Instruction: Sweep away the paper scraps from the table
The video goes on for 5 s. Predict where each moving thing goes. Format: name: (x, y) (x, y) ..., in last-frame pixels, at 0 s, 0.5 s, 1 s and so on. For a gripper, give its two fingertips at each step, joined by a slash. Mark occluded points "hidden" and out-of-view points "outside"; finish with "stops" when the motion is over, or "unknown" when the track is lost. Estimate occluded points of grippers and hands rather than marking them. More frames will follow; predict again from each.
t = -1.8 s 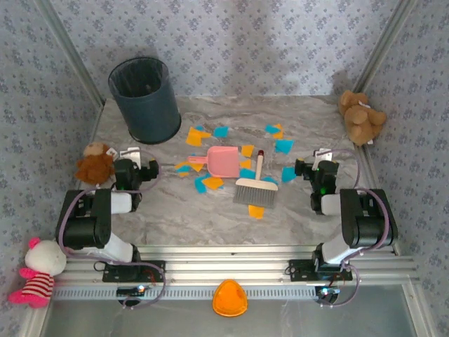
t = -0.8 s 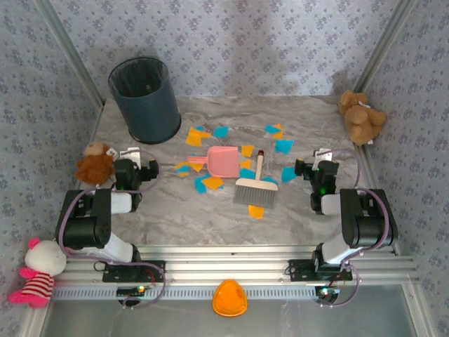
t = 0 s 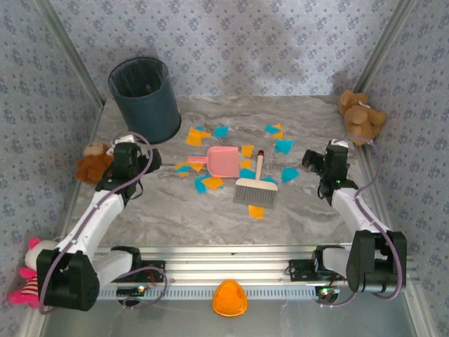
orange paper scrap: (256, 211) (256, 211) (256, 211) (256, 211) (256, 211) (256, 211) (251, 213) (247, 214) stops
robot's left gripper: (127, 162)/(152, 153) (175, 165)/(199, 164) (224, 159)/(241, 163) (254, 162)/(267, 166) (252, 170)/(262, 172) (254, 173)/(261, 175) (255, 175)/(261, 177) (260, 170)/(265, 173) (264, 167)/(268, 170) (270, 170)/(273, 173) (270, 169)/(273, 172)
robot's right gripper: (311, 154)/(335, 163) (299, 169)/(323, 177) (297, 170)/(320, 179) (300, 172)/(323, 181) (301, 173)/(324, 183) (301, 175)/(324, 184) (301, 175)/(324, 185) (298, 174)/(319, 184) (294, 161)/(310, 171) (292, 157)/(305, 164) (284, 152)/(294, 157)

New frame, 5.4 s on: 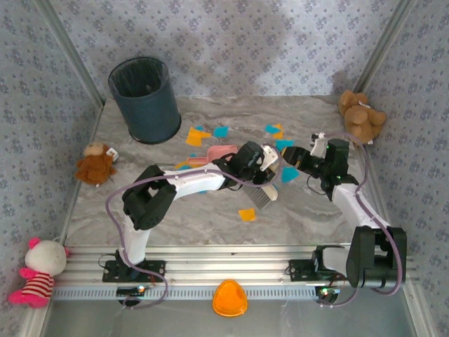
wooden hand brush: (264, 185) (264, 185) (264, 185) (264, 185) (265, 185) (272, 173) (278, 173) (278, 176) stops
robot's left gripper: (270, 170)/(273, 173) (271, 172)/(274, 175) (271, 171)/(274, 175) (271, 172)/(274, 175) (271, 169)/(277, 177) (256, 156)/(264, 167) (206, 150)/(214, 158) (183, 157)/(190, 168) (187, 155)/(192, 167) (191, 158)/(194, 170) (195, 164)/(197, 175)
robot's right gripper: (282, 151)/(290, 156) (276, 154)/(283, 158) (269, 160)/(275, 163) (267, 161)/(273, 164) (271, 159)/(274, 161) (284, 150)/(288, 152) (291, 151)/(295, 153) (292, 154)/(296, 156) stops

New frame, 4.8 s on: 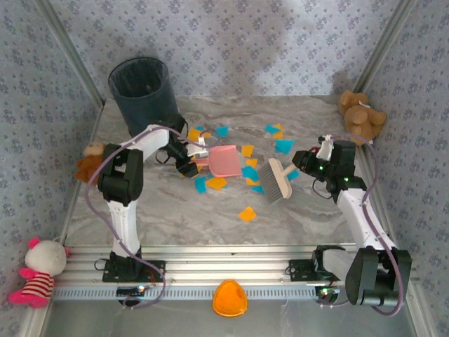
wooden hand brush: (279, 178) (279, 178) (280, 178) (280, 178) (281, 178) (281, 178) (280, 177) (272, 179) (254, 186) (260, 182) (266, 177)
pink dustpan: (221, 161) (222, 162) (222, 162) (222, 162) (222, 164) (220, 164) (216, 161) (211, 169) (206, 185) stops
orange paper scrap: (247, 214) (247, 214) (247, 214) (247, 214) (247, 214) (247, 214) (247, 214) (247, 214) (247, 214) (252, 207) (257, 201)
blue paper scrap: (262, 187) (262, 187) (262, 187) (262, 187) (262, 187) (262, 187) (262, 187) (263, 187) (267, 186) (270, 186) (274, 185)
robot's left gripper: (195, 163)/(197, 174) (195, 162)/(198, 174) (200, 164)/(202, 174) (203, 165)/(205, 174) (203, 168)/(204, 172) (202, 169)/(203, 173) (196, 165)/(197, 170) (188, 175)/(190, 180) (182, 191)/(184, 196) stops
robot's right gripper: (293, 156)/(297, 158) (293, 156)/(297, 158) (294, 156)/(298, 158) (294, 156)/(298, 158) (295, 156)/(299, 158) (296, 156)/(299, 158) (295, 155)/(299, 157) (285, 154)/(289, 156) (261, 163)/(264, 164) (260, 165)/(265, 166) (273, 156)/(278, 156)

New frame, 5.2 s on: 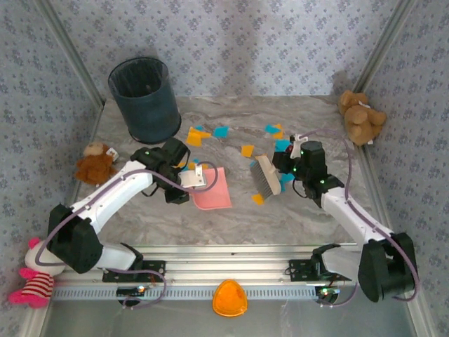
wooden hand brush: (269, 176) (280, 176) (304, 182) (302, 186) (293, 189) (280, 191) (275, 189) (291, 184) (307, 179) (306, 176) (300, 171)
pink dustpan: (208, 188) (217, 193) (225, 198) (230, 198) (235, 196) (239, 195) stops
blue paper scrap: (275, 185) (272, 185) (272, 185) (273, 185) (272, 187) (262, 193) (250, 190) (247, 190) (244, 190) stops
robot's left gripper: (184, 193)/(186, 199) (195, 196)/(196, 201) (204, 200)/(205, 205) (209, 197)/(211, 202) (213, 197)/(215, 202) (216, 195)/(218, 200) stops
robot's right gripper: (275, 154)/(280, 154) (287, 155)/(292, 156) (308, 163)/(315, 164) (307, 168)/(314, 168) (290, 168)/(296, 168) (278, 170)/(284, 169) (270, 166)/(276, 166) (276, 162)/(281, 162) (309, 158)/(315, 159) (315, 153)/(322, 154) (297, 149)/(303, 148)

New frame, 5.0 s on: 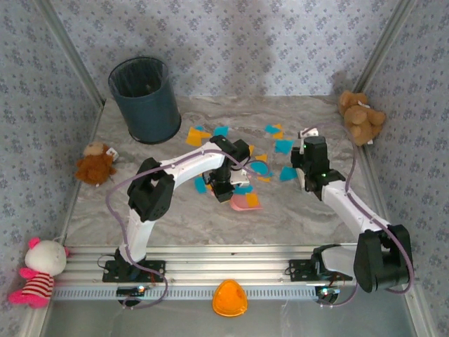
wooden hand brush: (300, 171) (285, 174) (281, 180) (280, 180) (279, 173) (273, 176) (265, 181) (263, 181) (271, 181) (272, 181) (265, 182)
orange paper scrap: (252, 199) (251, 198) (251, 198) (251, 197) (250, 196) (246, 197) (240, 197) stops
blue paper scrap: (288, 173) (269, 178) (259, 180) (252, 181) (251, 180) (250, 183) (246, 186) stops
blue paper scrap: (259, 168) (255, 166) (253, 163) stops
robot's right gripper: (297, 149)/(303, 148) (279, 155)/(285, 154) (272, 164)/(277, 162) (277, 162)/(283, 160) (273, 152)/(279, 150) (262, 158)/(268, 156) (259, 165)/(265, 164) (261, 164)/(267, 163) (271, 163)/(277, 163) (274, 162)/(280, 162) (262, 165)/(267, 164)

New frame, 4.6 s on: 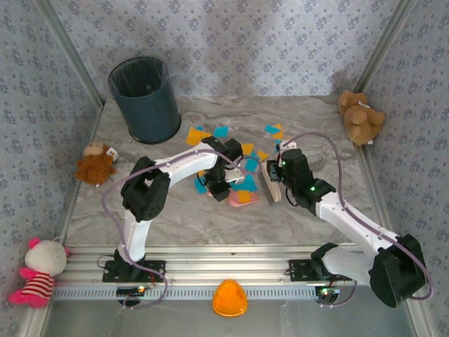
wooden hand brush: (272, 180) (264, 183) (268, 181) (283, 180) (291, 179) stops
pink dustpan: (239, 190) (239, 190) (238, 190) (240, 183) (240, 160) (227, 128) (206, 98) (183, 79) (166, 70) (159, 67) (156, 66)
orange paper scrap: (243, 196) (241, 196) (242, 196) (246, 190) (246, 165) (231, 133) (210, 104) (189, 82) (169, 71) (159, 72) hidden
blue paper scrap: (240, 185) (239, 185) (238, 185) (240, 179) (238, 155) (222, 124) (200, 96) (179, 77) (162, 66) (152, 64) (147, 64)
blue paper scrap: (248, 183) (246, 185) (246, 184) (250, 177) (248, 151) (233, 117) (212, 88) (189, 68) (168, 58) (155, 61) (150, 63)
robot's left gripper: (217, 195)/(220, 199) (218, 196)/(221, 200) (218, 196)/(221, 200) (218, 193)/(221, 197) (221, 173)/(224, 176) (207, 145)/(212, 147) (190, 118)/(195, 120) (175, 101)/(180, 101) (163, 94)/(167, 92) (160, 89)/(163, 86) (157, 85)/(159, 81)
robot's right gripper: (271, 162)/(277, 161) (261, 165)/(267, 164) (269, 161)/(275, 160) (286, 159)/(292, 159) (293, 159)/(300, 159) (295, 160)/(301, 160) (295, 159)/(302, 159) stops

